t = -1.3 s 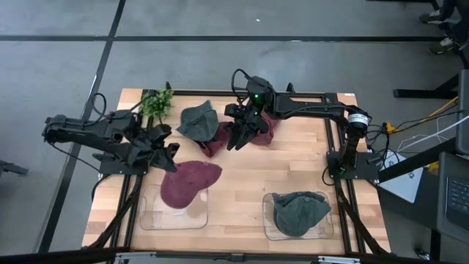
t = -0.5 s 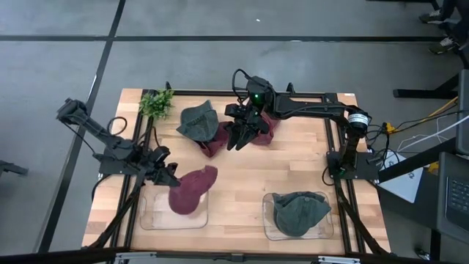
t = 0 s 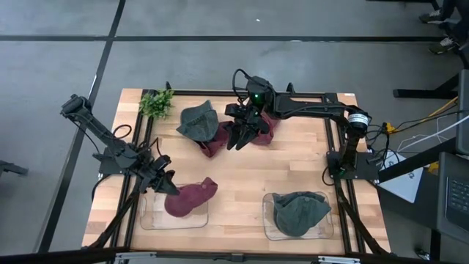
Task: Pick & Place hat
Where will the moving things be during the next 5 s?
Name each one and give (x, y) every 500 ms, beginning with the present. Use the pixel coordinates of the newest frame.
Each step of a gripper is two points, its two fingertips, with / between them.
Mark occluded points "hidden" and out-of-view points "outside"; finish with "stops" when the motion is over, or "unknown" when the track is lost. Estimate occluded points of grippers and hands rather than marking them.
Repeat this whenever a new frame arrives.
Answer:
maroon cap: (189, 197) (187, 200) (185, 203) (182, 206) (184, 200) (185, 197) (184, 199) stops
robot's left gripper: (180, 193)/(180, 193) (181, 195)/(181, 195) (178, 192)/(178, 192) (170, 199)/(170, 200) (174, 189)/(174, 189) (172, 186)/(172, 186) (172, 186)/(172, 186) (175, 177)/(174, 178) (176, 143)/(176, 145) (176, 128)/(175, 132) (179, 128)/(179, 133)

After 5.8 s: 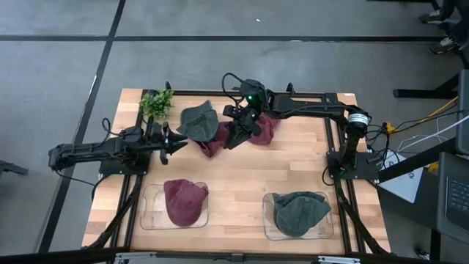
robot's right gripper: (229, 148)/(225, 148) (231, 149)/(226, 149) (230, 149)/(226, 149) (228, 148)/(228, 141) (230, 137)/(229, 126) (220, 138)/(216, 127) (214, 143)/(209, 134) (214, 141)/(209, 133) (212, 135)/(208, 129) (211, 132)/(211, 132) (212, 128)/(212, 128)

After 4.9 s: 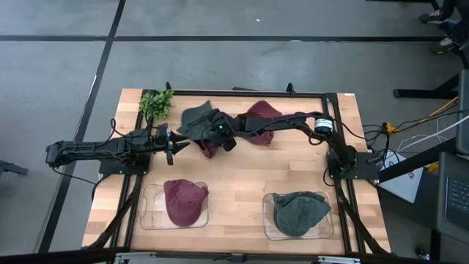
gray-green cap: (199, 122) (204, 119) (211, 116) (218, 113) (224, 110) (230, 107) (238, 106) (249, 113) (267, 132) (277, 164) (293, 203)
robot's right gripper: (212, 130)/(212, 130) (215, 119)/(215, 119) (220, 110)/(220, 110) (224, 103)/(223, 103) (231, 93)/(231, 93) (239, 91)/(239, 90) (248, 92)/(248, 92) (261, 101)/(261, 100) (275, 123)/(275, 123) (276, 156)/(276, 156) (302, 203)/(302, 203)

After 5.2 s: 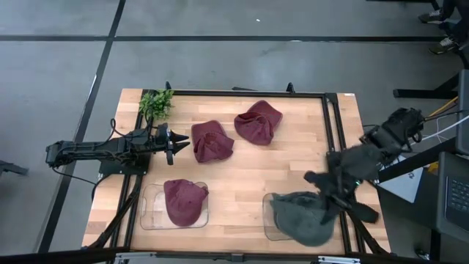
gray-green cap: (303, 219) (313, 217) (309, 217) (306, 217) (302, 217) (298, 217) (298, 217) (299, 216) (300, 216) (301, 215) (299, 212)
robot's right gripper: (319, 222)/(319, 222) (333, 227)/(333, 227) (333, 237)/(333, 236) (323, 234)/(322, 234) (314, 227)/(314, 227) (309, 226)/(309, 225) (312, 217)/(312, 216) (309, 209)/(309, 209) (308, 216)/(308, 216) (307, 208)/(307, 207) (311, 201)/(311, 200)

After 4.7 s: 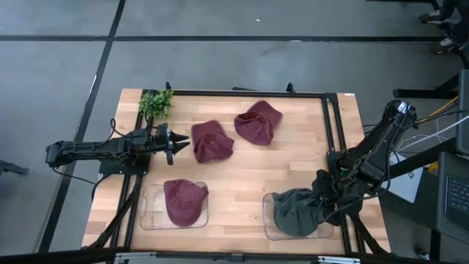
gray-green cap: (300, 213) (299, 212) (299, 210) (299, 204) (300, 199) (300, 199) (299, 199) stops
dark green cap: (299, 211) (299, 210) (298, 209) (298, 204) (297, 199) stops
clear plastic tray: (298, 215) (298, 213) (298, 213) (297, 208) (296, 203) stops
robot's right gripper: (309, 204)/(309, 203) (311, 200)/(311, 199) (309, 200)/(309, 194) (309, 189)/(309, 179) (308, 185)/(308, 177) (302, 209)/(301, 208) (291, 195)/(291, 195) (289, 190)/(289, 189) (301, 202)/(301, 201) (322, 226)/(322, 226) (312, 223)/(312, 222)

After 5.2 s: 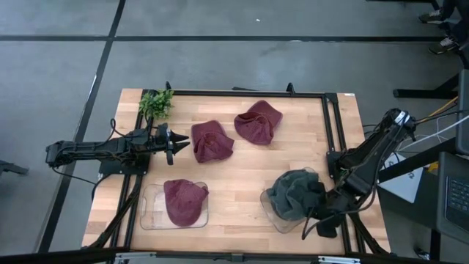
gray-green cap: (295, 195) (292, 191) (292, 191) (292, 191) (291, 190) (287, 184) (279, 173) stops
dark green cap: (295, 195) (291, 191) (291, 191) (291, 191) (290, 190) (286, 184) (278, 174) stops
clear plastic tray: (296, 200) (295, 197) (295, 197) (295, 197) (293, 195) (289, 189) (281, 178) stops
robot's right gripper: (307, 217)/(307, 217) (300, 186)/(300, 186) (314, 207)/(314, 206) (326, 217)/(326, 217) (317, 223)/(317, 223) (300, 199)/(300, 199) (302, 184)/(302, 184) (310, 203)/(310, 202) (321, 210)/(321, 210) (326, 207)/(326, 206) (329, 206)/(329, 206)

